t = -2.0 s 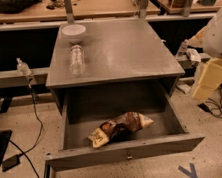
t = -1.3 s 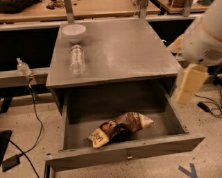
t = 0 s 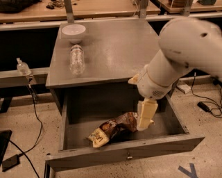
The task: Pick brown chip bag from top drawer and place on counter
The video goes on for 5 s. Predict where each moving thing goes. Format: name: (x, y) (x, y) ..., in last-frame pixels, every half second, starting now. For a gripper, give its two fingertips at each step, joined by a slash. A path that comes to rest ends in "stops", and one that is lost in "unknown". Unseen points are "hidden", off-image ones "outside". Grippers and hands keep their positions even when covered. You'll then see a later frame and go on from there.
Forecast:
brown chip bag: (119, 129) (119, 129) (119, 129) (118, 131) (118, 134) (119, 136) (119, 136) (119, 136) (119, 136) (118, 133) (118, 123)
robot gripper: (141, 129)/(129, 82) (136, 135)/(127, 97) (131, 141)/(123, 107) (130, 143)/(121, 114) (130, 144)/(122, 124) (130, 145)/(122, 127) (130, 145)/(122, 128) (129, 145)/(122, 128) (129, 145)/(122, 128) (128, 138)/(122, 124) (125, 117)/(123, 112)

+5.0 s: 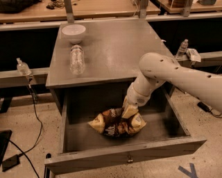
brown chip bag: (118, 123) (121, 118) (124, 114) (134, 103) (144, 92) (152, 80) (156, 67) (154, 61) (152, 49) (149, 37) (146, 42)
robot gripper: (125, 117)/(123, 112) (129, 113)/(127, 108) (133, 108)/(131, 104) (143, 97)/(141, 92) (153, 85)/(151, 80) (161, 72)/(158, 67) (164, 59)/(161, 53) (162, 53)/(160, 47) (160, 40)/(157, 34) (157, 27)/(154, 22) (154, 34)/(151, 28)

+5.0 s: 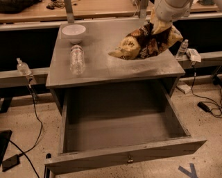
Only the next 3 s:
brown chip bag: (146, 42) (143, 51) stops
robot gripper: (154, 34)/(151, 28) (152, 43)/(149, 37) (152, 42)/(149, 36) (155, 48)/(147, 28) (159, 53)/(145, 20) (163, 57)/(144, 13) (167, 55)/(147, 9)

